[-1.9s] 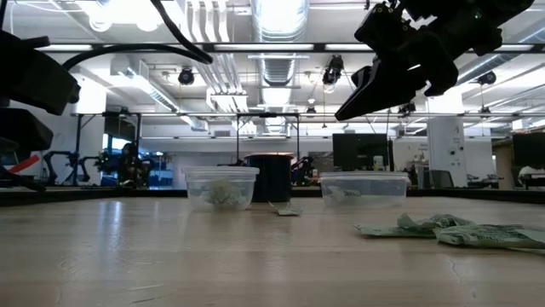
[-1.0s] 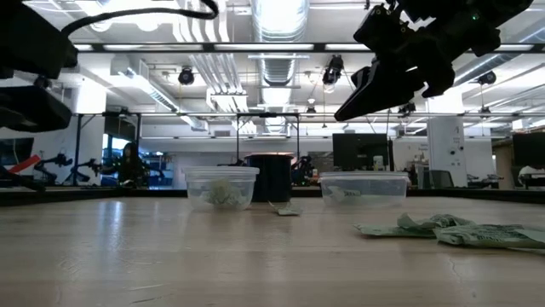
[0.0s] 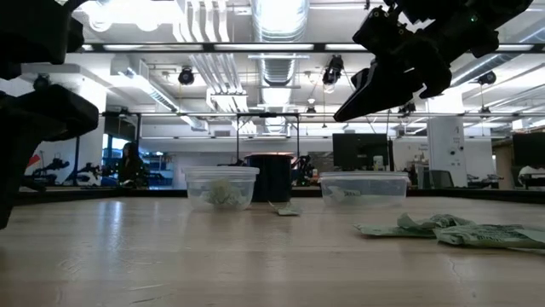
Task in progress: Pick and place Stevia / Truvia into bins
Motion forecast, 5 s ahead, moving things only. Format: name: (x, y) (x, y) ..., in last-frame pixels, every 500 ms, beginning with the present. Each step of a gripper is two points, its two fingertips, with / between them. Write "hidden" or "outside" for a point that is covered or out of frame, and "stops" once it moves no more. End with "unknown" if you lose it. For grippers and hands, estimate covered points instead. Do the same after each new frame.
pale green sweetener packet: hidden hidden hidden hidden hidden hidden hidden hidden hidden (168, 139) (201, 145)
robot's left gripper: outside outside outside outside outside outside outside (6, 201)/outside (99, 137)/(70, 142) (182, 135)/(170, 143) (223, 140)/(217, 147)

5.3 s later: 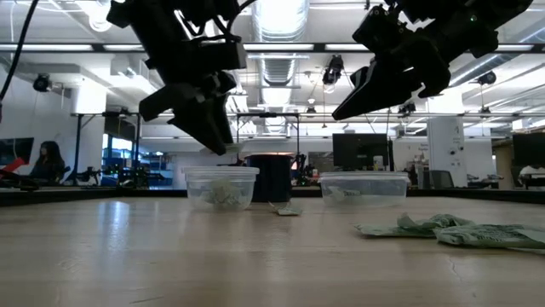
pale green sweetener packet: (221, 148) (226, 149) (226, 193) stops
robot's left gripper: (225, 144)/(219, 150) (231, 144)/(223, 150) (229, 140)/(218, 149) (189, 98)/(174, 98) (134, 98)/(114, 99) (109, 115)/(86, 119) (95, 120)/(69, 126) stops
robot's right gripper: (336, 118)/(334, 118) (336, 118)/(334, 118) (336, 117)/(334, 118) (334, 96)/(330, 98) (298, 136)/(294, 139) (271, 126)/(282, 135) (277, 149)/(290, 154) (275, 173)/(292, 176) (273, 187)/(296, 189) (276, 208)/(303, 206) (278, 207)/(301, 206)

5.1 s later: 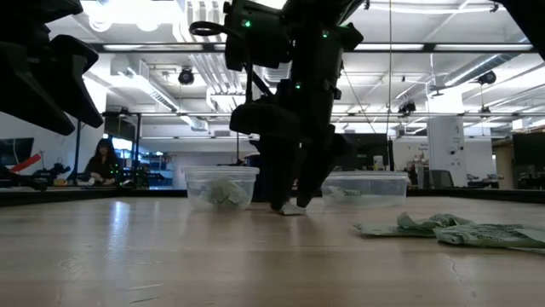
pale green sweetener packet: (290, 209) (285, 209) (281, 208) (283, 206) (289, 202) (303, 162) (336, 117) (361, 146) (364, 167) (367, 188) (368, 197)
robot's left gripper: (97, 120)/(73, 126) (97, 120)/(73, 126) (97, 120)/(73, 126) (97, 120)/(73, 126) (97, 120)/(73, 126) (98, 120)/(74, 126) (104, 117)/(82, 123) (107, 113)/(86, 120) (112, 109)/(94, 115) (111, 106)/(89, 110) outside
robot's right gripper: (279, 208)/(301, 206) (284, 217)/(303, 215) (288, 215)/(298, 214) (292, 215)/(295, 214) (299, 207)/(302, 207) (316, 166)/(318, 167) (341, 121)/(343, 121) (368, 147)/(369, 146) (375, 164)/(376, 161) (373, 162)/(375, 155) (364, 97)/(367, 93)

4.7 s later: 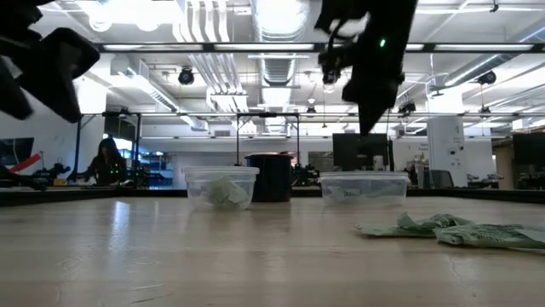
pale green sweetener packet: hidden hidden hidden hidden hidden hidden hidden (137, 57) (174, 118) (211, 179) (218, 191)
robot's left gripper: (78, 115)/(38, 112) outside outside outside outside outside outside (125, 71)/(124, 71) (214, 131)/(214, 132) (211, 148)/(208, 152) (209, 97)/(204, 101)
robot's right gripper: (365, 137)/(368, 130) (362, 85)/(365, 82) (364, 92)/(366, 91) (369, 88)/(369, 86) (373, 76)/(372, 75) (375, 75)/(374, 74) (380, 76)/(379, 75) (376, 67)/(376, 66) (372, 60)/(372, 57) (375, 37)/(376, 35) (388, 32)/(385, 31)

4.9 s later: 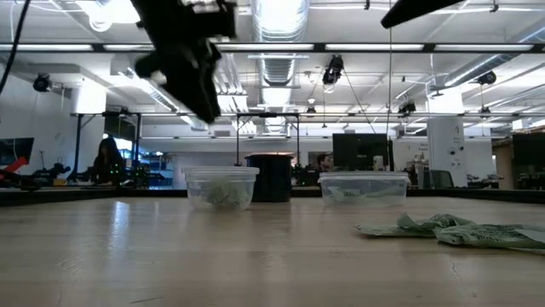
crumpled green sweetener packet: (435, 223) (435, 223) (435, 223) (435, 223) (436, 221) (442, 222) (442, 216) (424, 177) (383, 137) (356, 156) (357, 173)
robot's left gripper: (214, 118)/(209, 124) (165, 54)/(155, 59) (151, 66)/(139, 72) (136, 82)/(120, 88) (135, 81)/(118, 87) (135, 80)/(119, 86) (134, 80)/(119, 86) (134, 80)/(119, 85) (137, 78)/(121, 82) stops
robot's right gripper: (383, 23)/(382, 22) (427, 27)/(417, 30) (459, 102)/(440, 106) (455, 190)/(427, 183) (457, 211)/(433, 204) (458, 221)/(440, 215) (441, 220)/(437, 218) (430, 186)/(430, 186) (368, 125)/(368, 125) (352, 152)/(352, 152) (354, 157)/(355, 155)

